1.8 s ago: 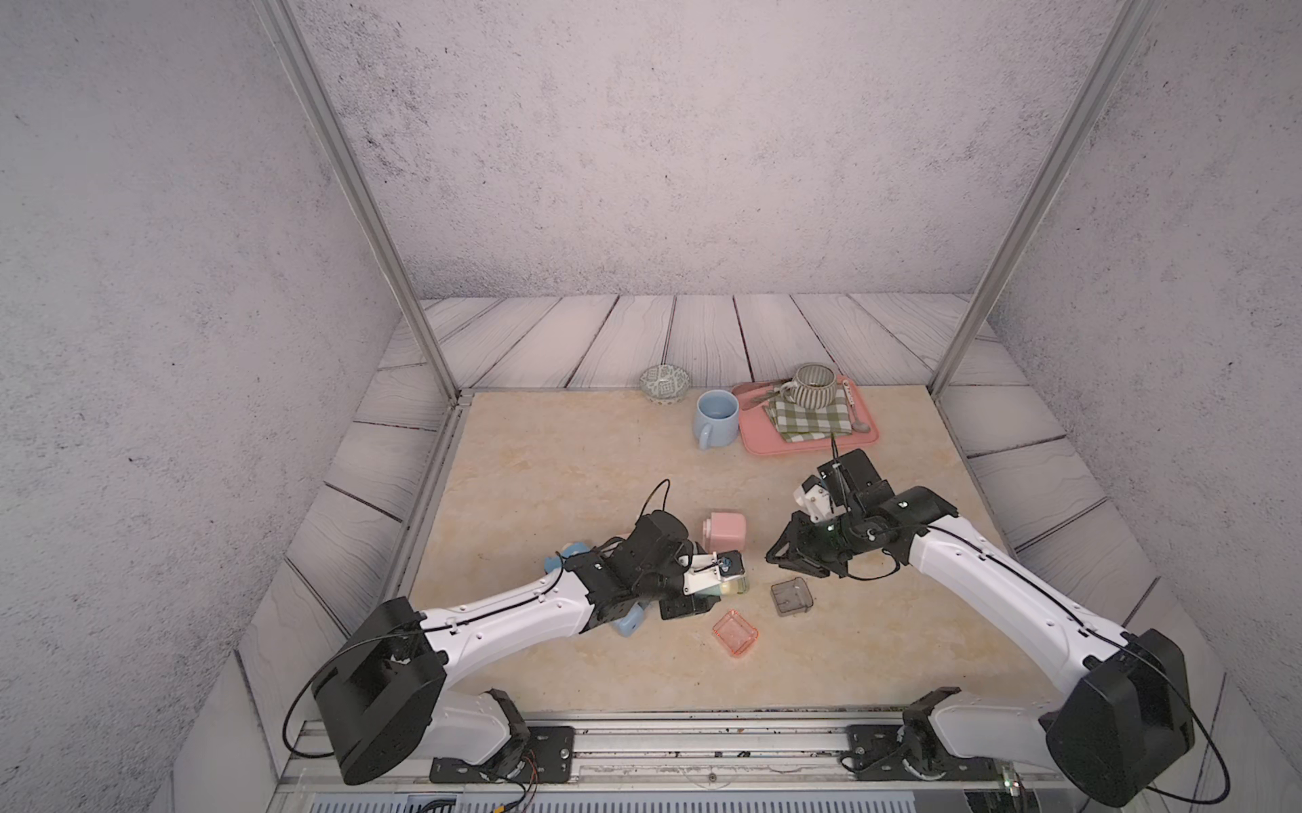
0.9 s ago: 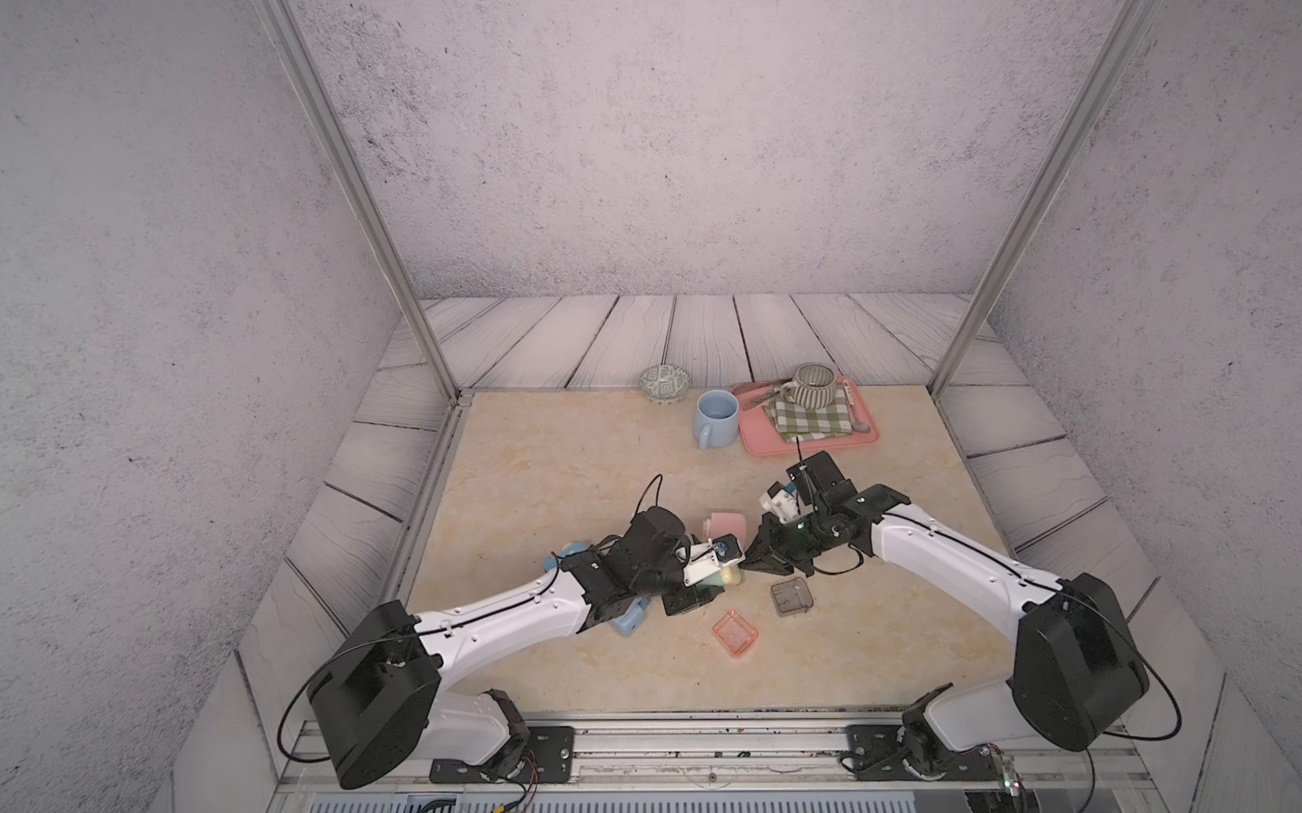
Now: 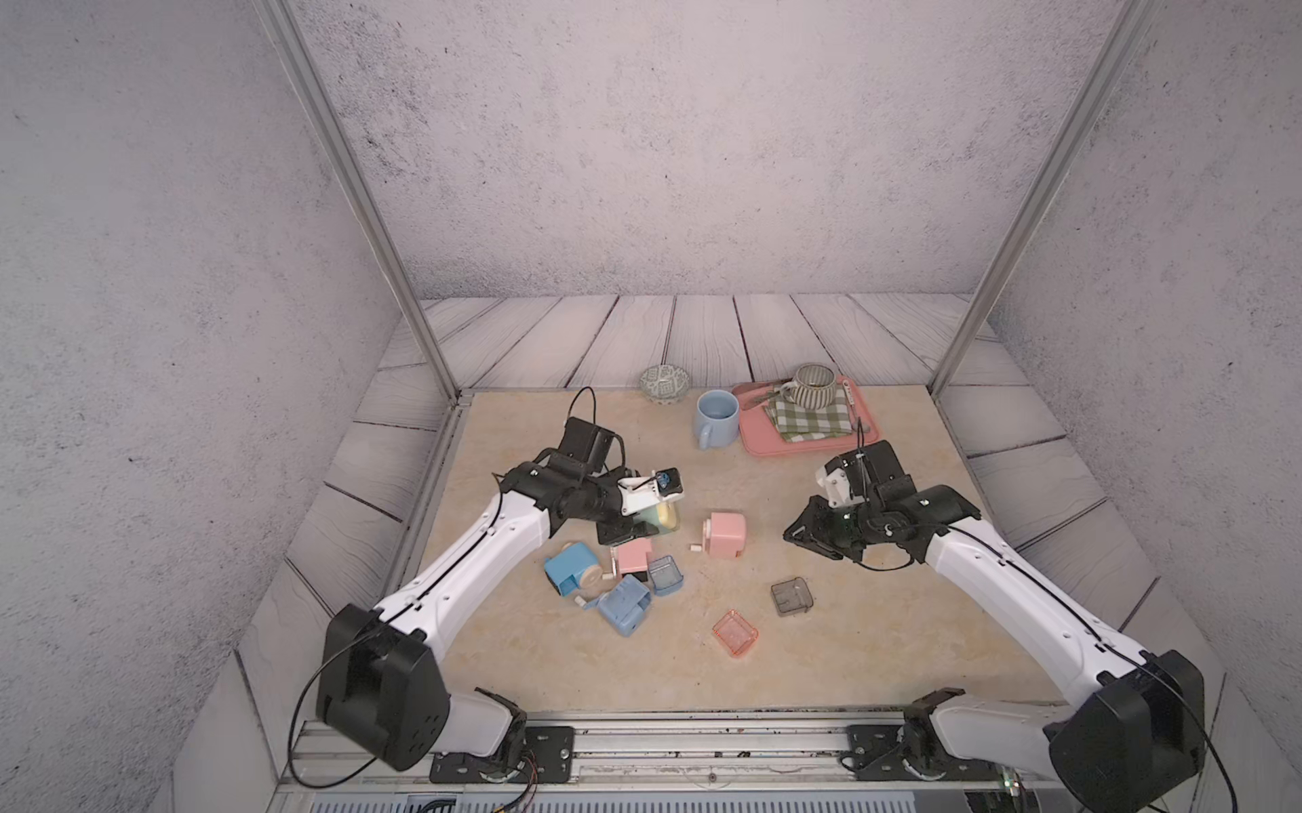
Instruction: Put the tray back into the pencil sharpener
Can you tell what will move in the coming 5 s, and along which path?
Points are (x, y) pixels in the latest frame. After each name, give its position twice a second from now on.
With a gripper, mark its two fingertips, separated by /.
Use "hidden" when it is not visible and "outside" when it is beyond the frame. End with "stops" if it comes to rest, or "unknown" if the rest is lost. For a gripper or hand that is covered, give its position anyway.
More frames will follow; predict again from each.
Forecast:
green pencil sharpener: (653, 514) (671, 494) (671, 502) stops
robot's left gripper: (651, 499)/(656, 531) (672, 482)/(674, 509) (674, 492)/(675, 517) (674, 491)/(676, 520) (675, 465)/(679, 509) (639, 462)/(663, 505) (606, 527)/(644, 549) (570, 563)/(614, 565) (541, 586)/(584, 565) (556, 583)/(595, 569) (601, 574)/(641, 594)

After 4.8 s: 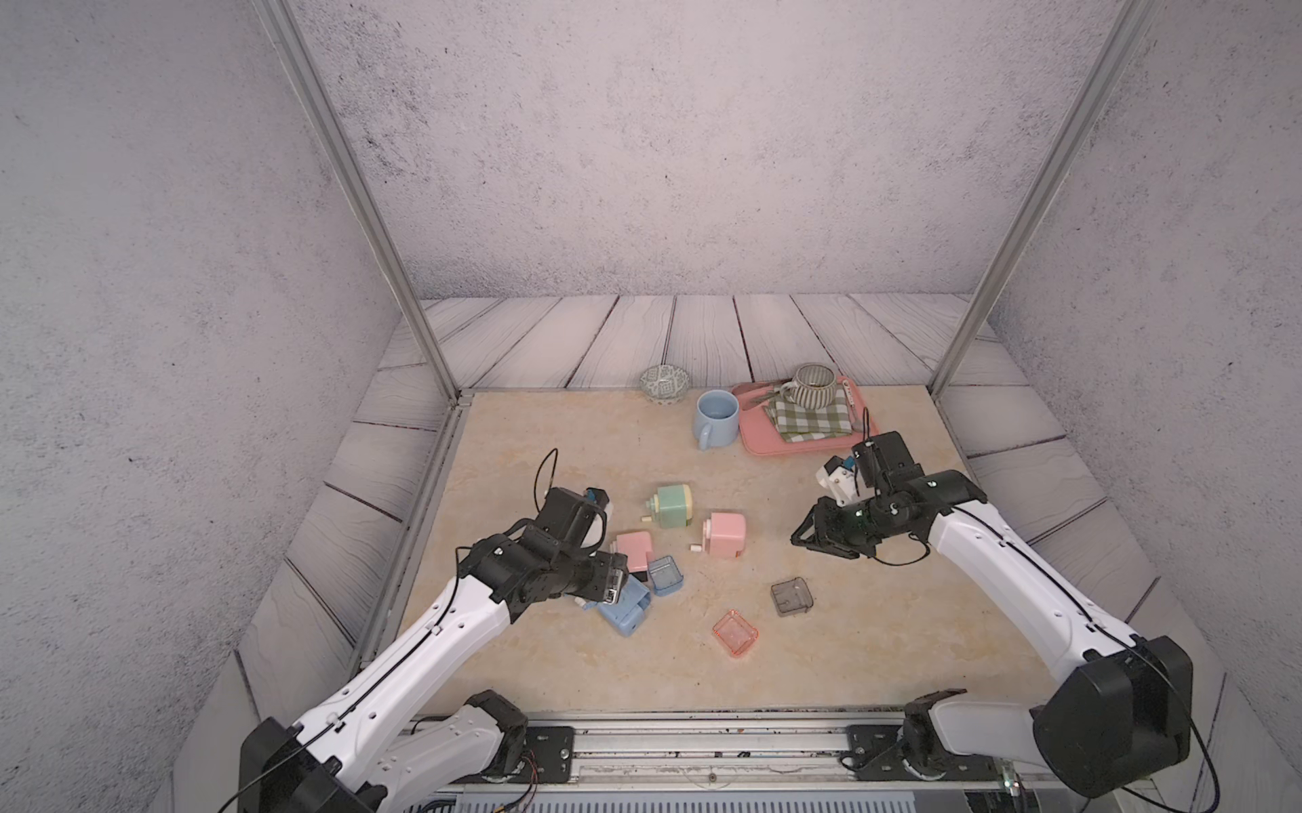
light blue pencil sharpener: (625, 606) (625, 606) (627, 610) (632, 618) (637, 625) stops
robot's left gripper: (585, 566)/(626, 576) (612, 570)/(650, 597) (612, 575)/(646, 605) (624, 582)/(647, 603) (628, 589)/(651, 609) (643, 598)/(672, 627) (590, 542)/(635, 545) (561, 624)/(602, 603) (580, 654)/(614, 633) (569, 648)/(599, 627) (587, 627)/(608, 612)
robot's right gripper: (793, 539)/(806, 545) (793, 539)/(807, 545) (794, 539)/(808, 544) (794, 539)/(809, 544) (795, 539)/(809, 544) (795, 541)/(809, 547) (750, 554)/(769, 555) (708, 585)/(726, 582) (667, 604)/(690, 603) (668, 599)/(692, 595) (685, 598)/(709, 594)

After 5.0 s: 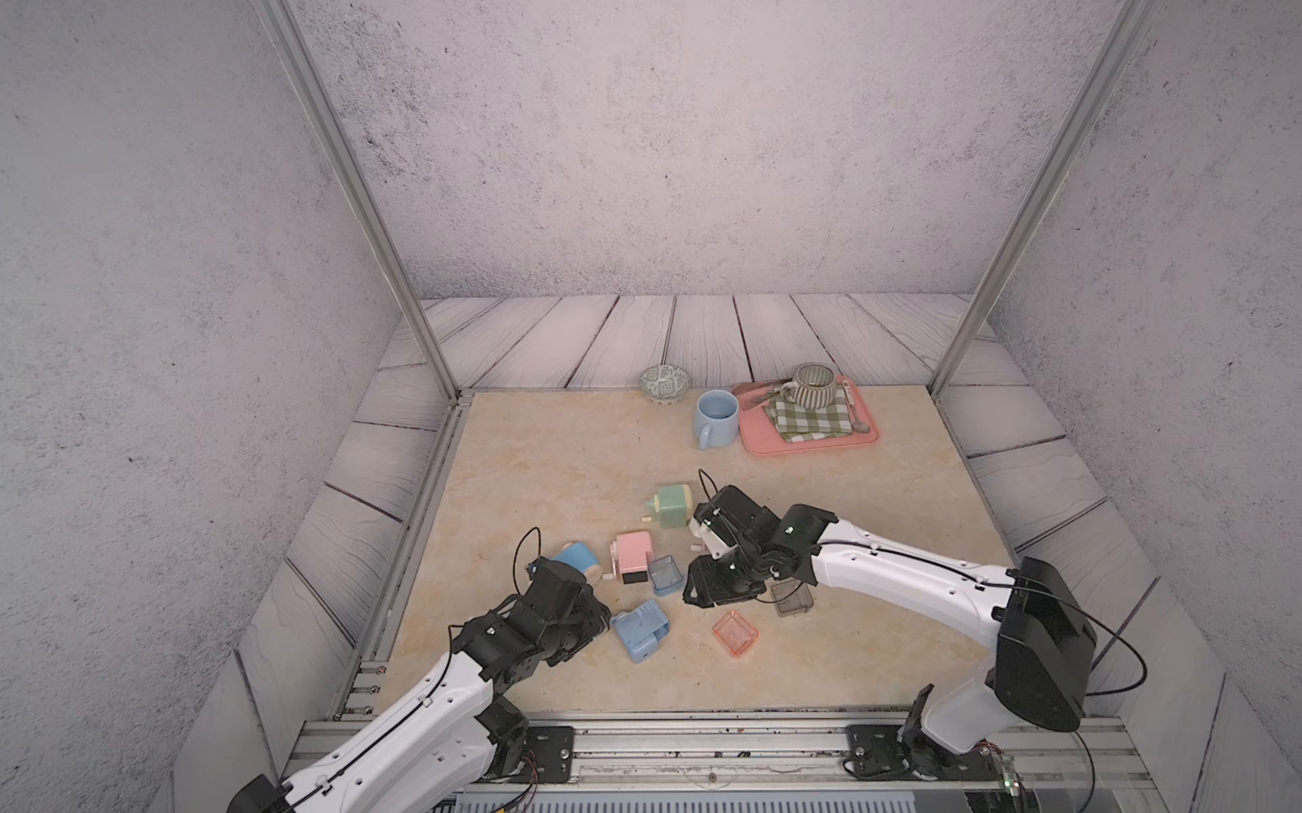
light blue pencil sharpener: (641, 630) (641, 630) (641, 630) (635, 628) (646, 605) (658, 589) (664, 586) (665, 584) (665, 582) (679, 563) (675, 560)
robot's left gripper: (587, 627)/(608, 612) (597, 619)/(613, 606) (605, 620)/(614, 612) (605, 609)/(610, 604) (617, 584)/(621, 581) (629, 556)/(633, 556) (641, 549)/(644, 549) (644, 545)/(646, 545) (619, 532)/(642, 530) (589, 492)/(627, 517) (597, 511)/(631, 534)
robot's right gripper: (685, 598)/(709, 594) (689, 601)/(713, 597) (691, 603)/(715, 599) (694, 597)/(718, 594) (695, 575)/(731, 571) (676, 577)/(708, 569) (663, 586)/(688, 576) (658, 582)/(673, 579) (657, 579)/(672, 582) (671, 544)/(689, 565) (693, 552)/(709, 542)

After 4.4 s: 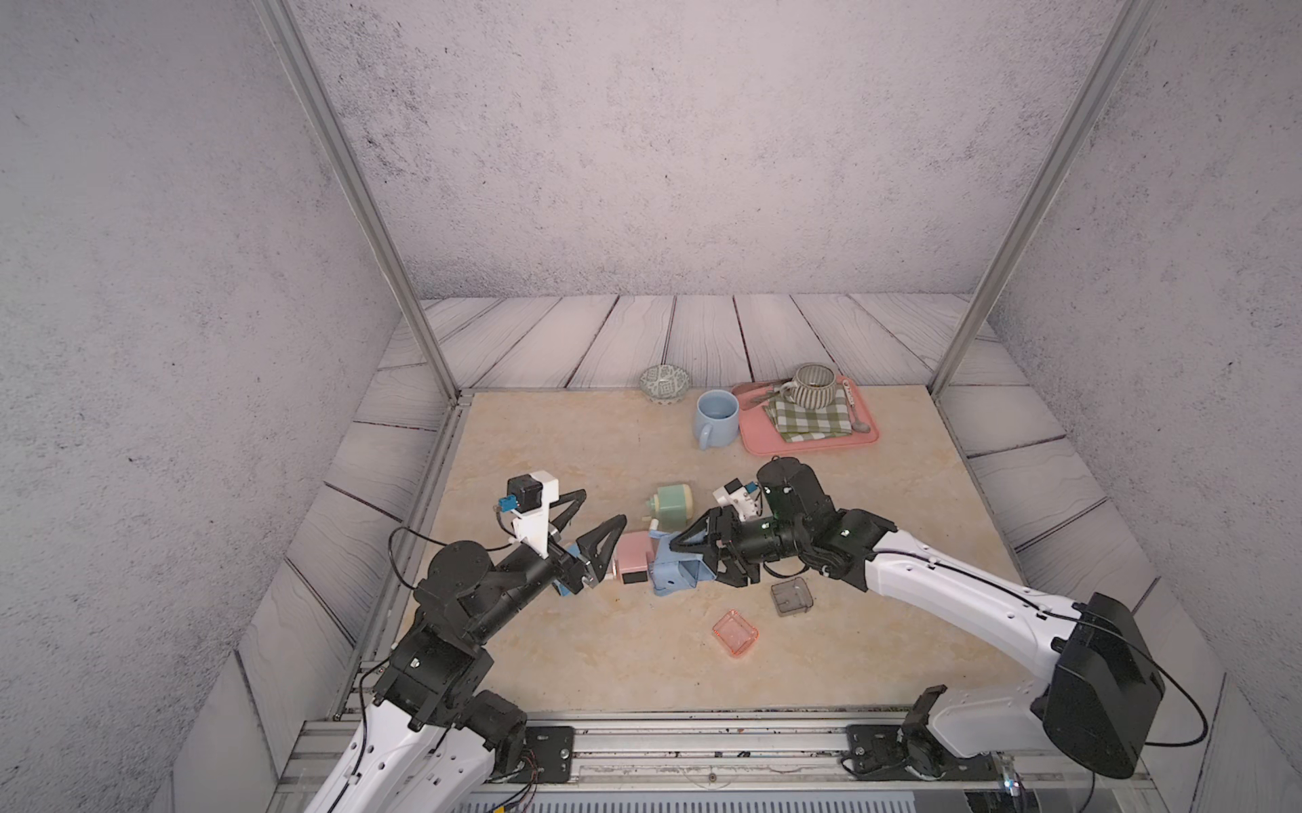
light blue pencil sharpener: (680, 563) (676, 561) (672, 559) (672, 556) (686, 541) (687, 541) (672, 552) (664, 567) (673, 580) (684, 592) (687, 593)
robot's left gripper: (586, 492)/(624, 516) (594, 507)/(629, 529) (600, 515)/(631, 557) (632, 537)/(647, 601) (667, 517)/(679, 573) (675, 520)/(683, 558) (662, 529)/(670, 569) (649, 549)/(659, 590) (666, 567)/(674, 608) (673, 576)/(679, 618) (676, 575)/(683, 616)
robot's right gripper: (672, 547)/(688, 568) (688, 548)/(705, 544) (666, 544)/(684, 557) (659, 530)/(673, 562) (675, 513)/(684, 552) (675, 515)/(685, 554) (704, 480)/(712, 545) (781, 532)/(808, 519) (754, 634)/(751, 566) (711, 630)/(701, 560) (703, 625)/(694, 577)

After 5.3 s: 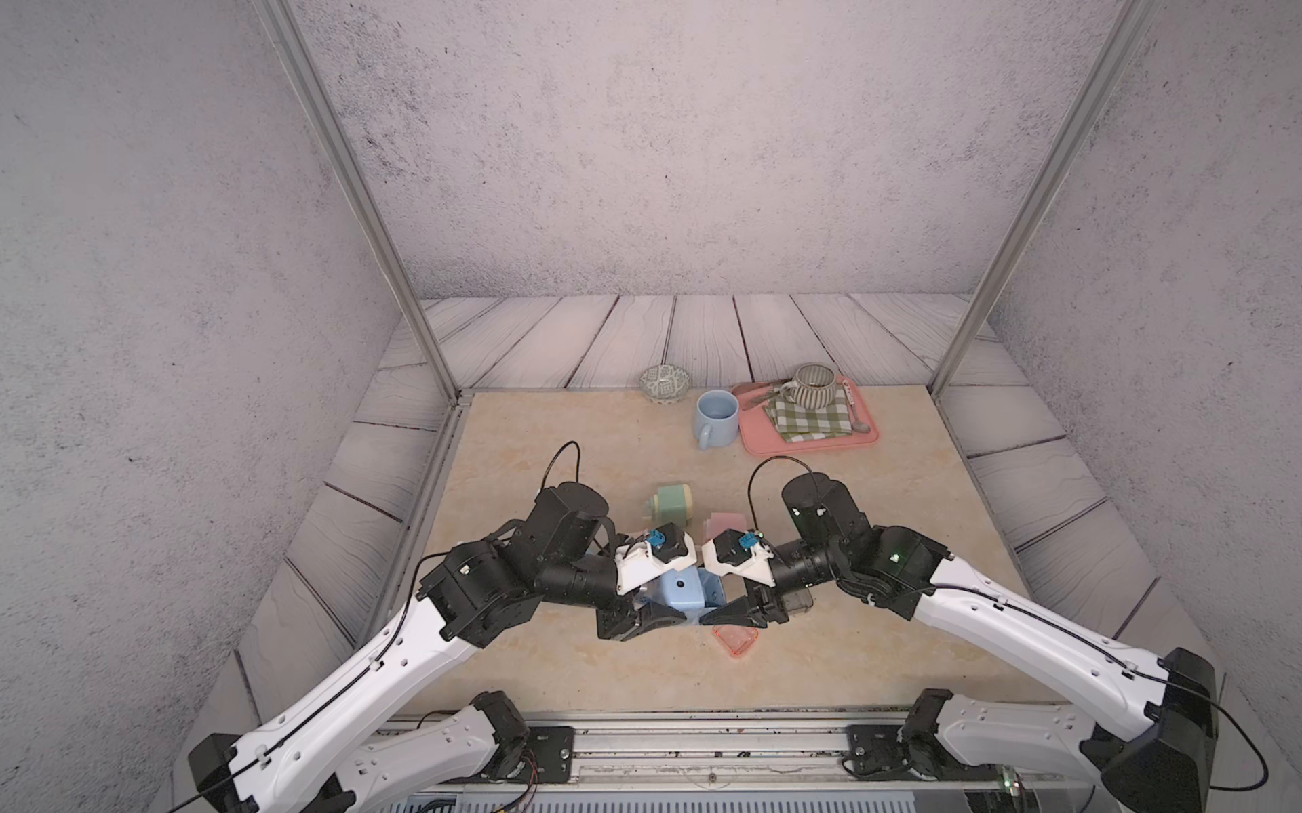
light blue pencil sharpener: (688, 593) (682, 584) (675, 575) (676, 576) (676, 573) (673, 573) (670, 574) (662, 580) (657, 594) (660, 604) (662, 604)
robot's left gripper: (675, 575)/(683, 616) (662, 556)/(680, 611) (664, 555)/(684, 605) (662, 554)/(680, 602) (667, 560)/(682, 609) (670, 565)/(681, 603) (671, 566)/(679, 602) (657, 568)/(670, 602) (653, 586)/(665, 620) stops
robot's right gripper: (700, 619)/(693, 580) (696, 615)/(690, 575) (688, 603)/(685, 565) (688, 605)/(684, 567) (690, 607)/(684, 569) (686, 604)/(682, 566) (686, 604)/(681, 566) (710, 599)/(716, 534) (794, 587)/(832, 587) (803, 590)/(826, 590) (797, 590)/(811, 588)

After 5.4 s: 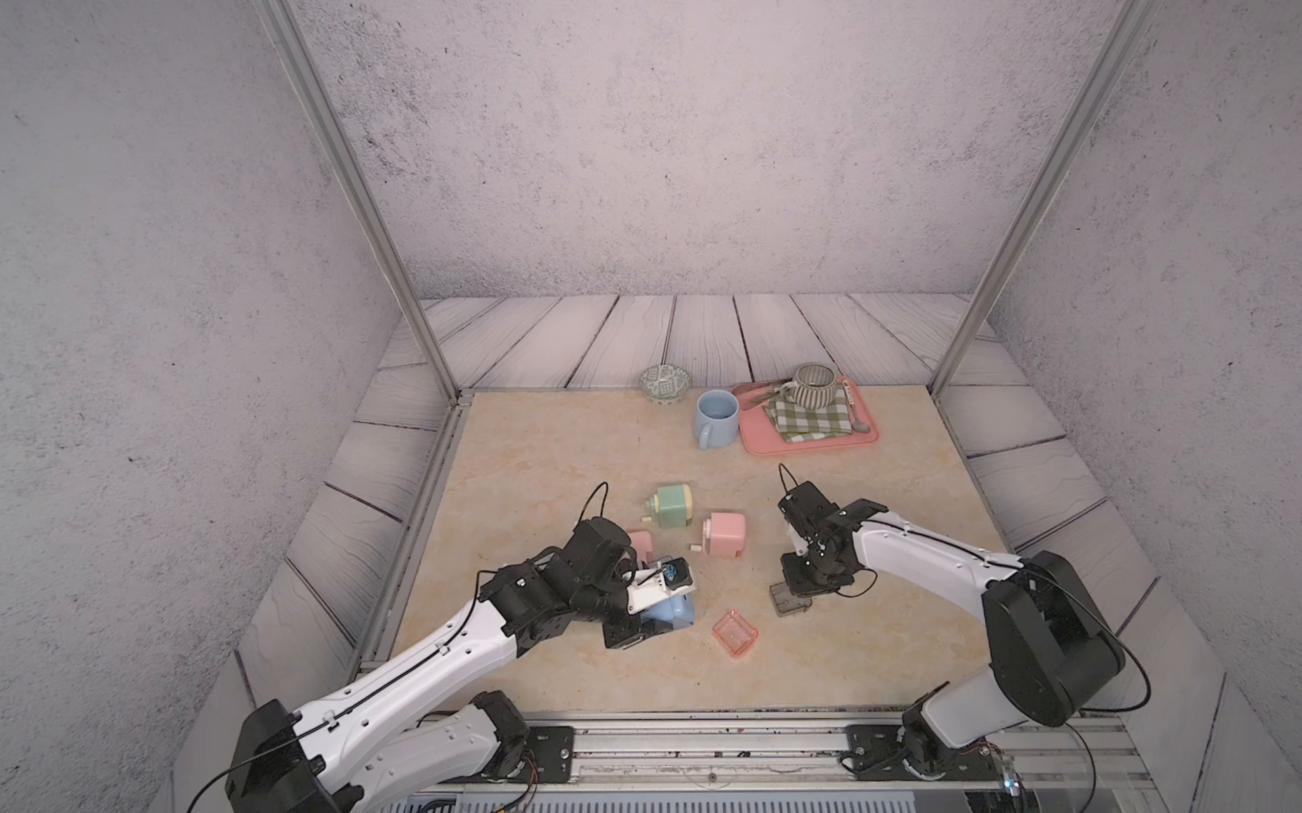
grey transparent tray: (789, 596) (789, 596) (787, 595) (782, 592) (757, 585) (742, 584) (727, 584) (721, 585) stops
robot's left gripper: (662, 591)/(670, 628) (664, 592)/(671, 628) (664, 591)/(672, 627) (677, 582)/(684, 619) stops
robot's right gripper: (798, 588)/(808, 586) (801, 591)/(809, 589) (805, 593)/(807, 592) (800, 588)/(801, 587) (772, 581)/(773, 580) (747, 576)/(749, 576) (738, 579)/(740, 578) (729, 575)/(734, 574) stops

